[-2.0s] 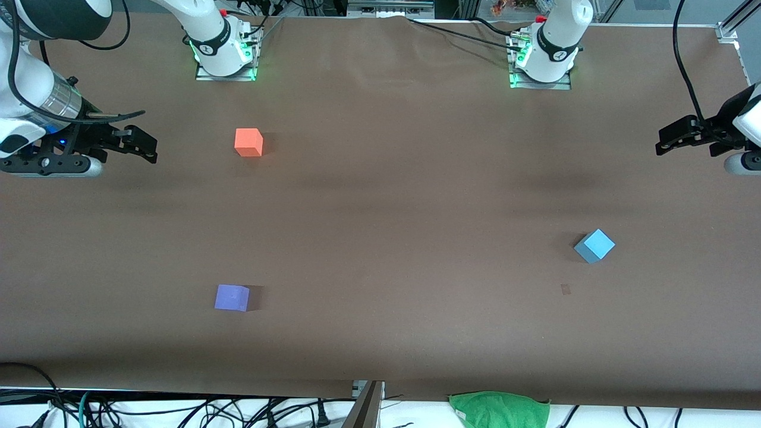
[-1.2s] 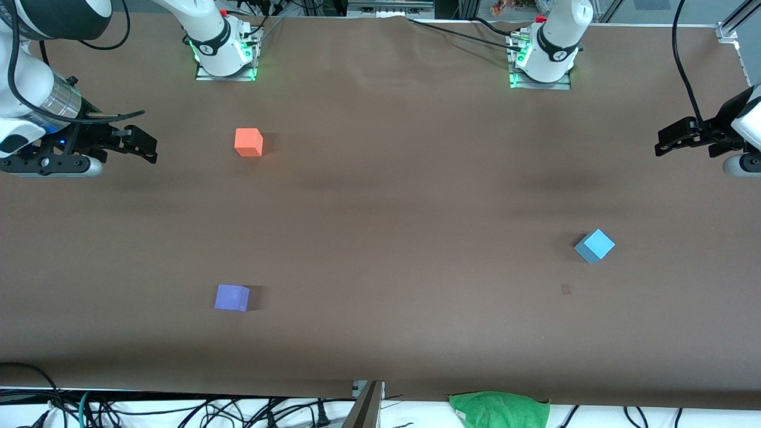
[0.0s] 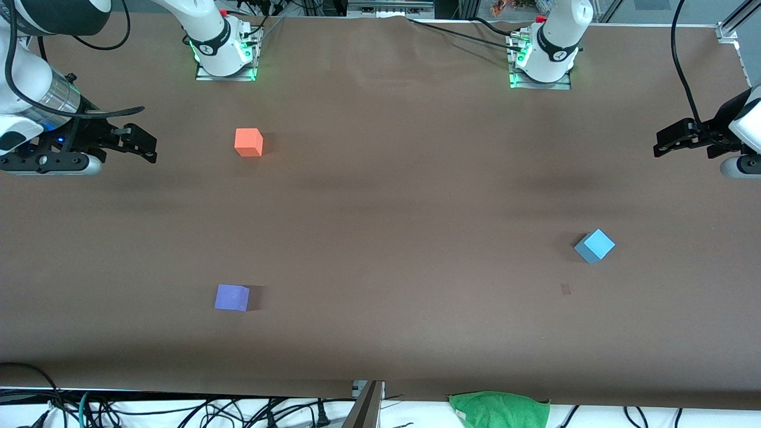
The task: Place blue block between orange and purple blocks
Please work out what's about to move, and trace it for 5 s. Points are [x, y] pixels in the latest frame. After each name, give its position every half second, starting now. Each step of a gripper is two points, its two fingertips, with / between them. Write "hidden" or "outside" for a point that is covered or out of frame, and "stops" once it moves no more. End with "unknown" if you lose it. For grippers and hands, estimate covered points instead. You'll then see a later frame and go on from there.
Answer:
light blue block: [594, 246] [594, 246] [594, 246] [594, 246] [594, 246] [594, 246] [594, 246] [594, 246] [594, 246] [580, 246] [522, 240]
robot's left gripper: [657, 152]/[707, 152] [656, 152]/[706, 153] [655, 158]/[702, 157] [619, 187]/[657, 199] [598, 207]/[628, 229] [590, 223]/[616, 247] [586, 233]/[612, 257] [587, 235]/[612, 259] [584, 234]/[608, 257] [584, 238]/[599, 252] [516, 238]/[532, 247]

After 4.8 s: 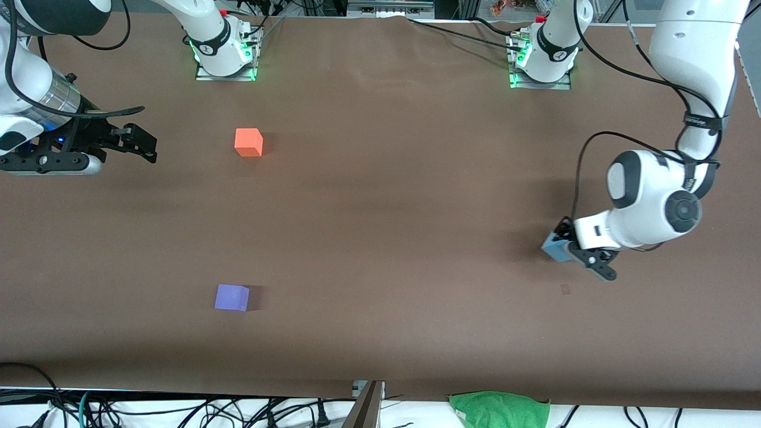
light blue block: [561, 245] [467, 232] hidden hidden hidden [384, 229] stops
robot's left gripper: [553, 240]/[568, 251] [461, 227]/[479, 233] [402, 216]/[420, 218] [372, 214]/[390, 213] [373, 223]/[397, 221] [399, 235]/[434, 226] [522, 241]/[564, 236] [613, 202]/[660, 199] [659, 170]/[708, 168] [654, 171]/[701, 170] [653, 173]/[700, 172]
robot's right gripper: [107, 158]/[153, 159] [107, 158]/[153, 159] [107, 159]/[153, 159] [106, 159]/[153, 159] [107, 159]/[153, 159] [108, 160]/[154, 160] [156, 189]/[199, 187] [260, 218]/[294, 216] [343, 223]/[375, 230] [370, 224]/[398, 236] [373, 227]/[397, 236]

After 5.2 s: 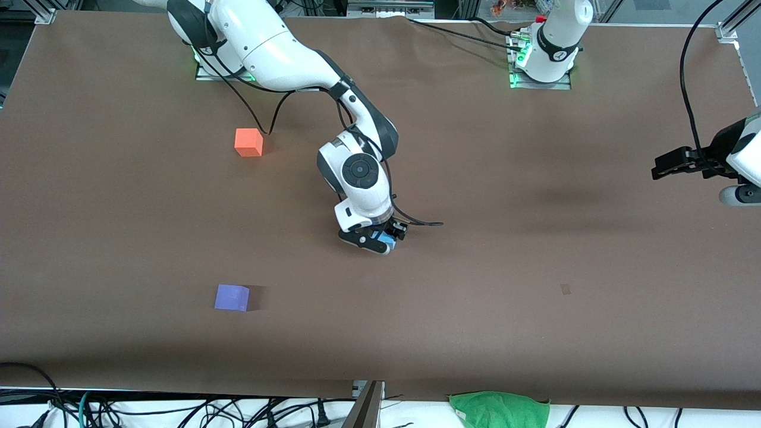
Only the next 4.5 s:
light blue block: [384, 229] [335, 249] [281, 239] [244, 224] stops
robot's right gripper: [376, 230]/[394, 236] [326, 246]/[345, 248] [269, 239]/[288, 238] [232, 227]/[251, 225] [231, 221]/[248, 220] [234, 218]/[250, 218] [226, 219]/[253, 219] [208, 220]/[240, 220] [158, 177]/[199, 173] [123, 152]/[169, 147]

